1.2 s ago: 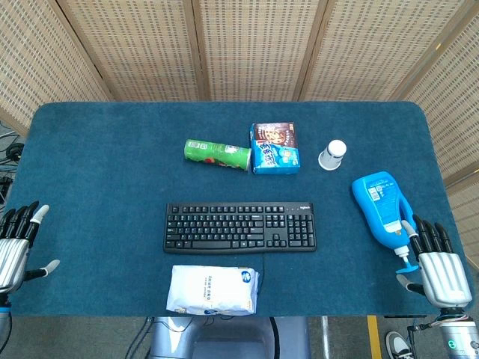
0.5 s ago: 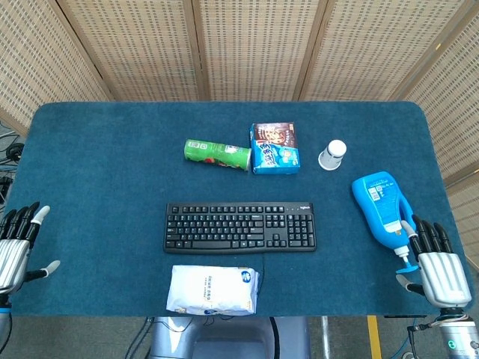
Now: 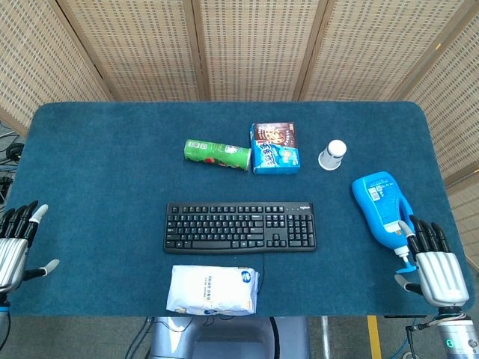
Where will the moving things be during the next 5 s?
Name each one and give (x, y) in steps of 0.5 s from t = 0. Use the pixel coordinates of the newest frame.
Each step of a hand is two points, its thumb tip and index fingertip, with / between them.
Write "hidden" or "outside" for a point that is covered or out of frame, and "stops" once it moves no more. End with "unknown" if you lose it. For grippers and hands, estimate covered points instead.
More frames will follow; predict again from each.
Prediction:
right robot hand: (396, 276)/(400, 222) (393, 273)/(396, 222) (381, 261)/(377, 224) (360, 258)/(343, 234) (344, 254)/(329, 232) (324, 252)/(309, 232) (321, 250)/(308, 229) (320, 248)/(307, 227) (318, 246)/(305, 227) stops

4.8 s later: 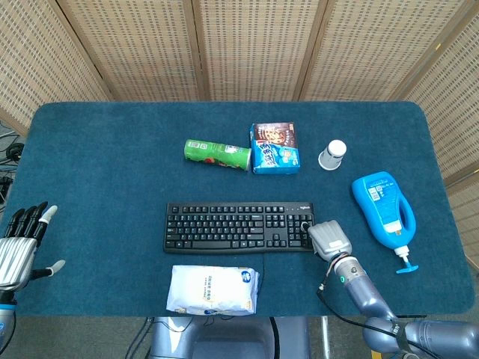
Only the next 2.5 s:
left robot hand: (64, 262)/(55, 207) (64, 261)/(57, 206) (64, 261)/(57, 206) (65, 263)/(58, 207) (68, 266)/(62, 212) (71, 267)/(67, 213)
right robot hand: (316, 247)/(302, 228) (314, 247)/(302, 228) (316, 245)/(303, 225) (323, 240)/(312, 216) (347, 253)/(339, 206) (387, 270)/(391, 219)

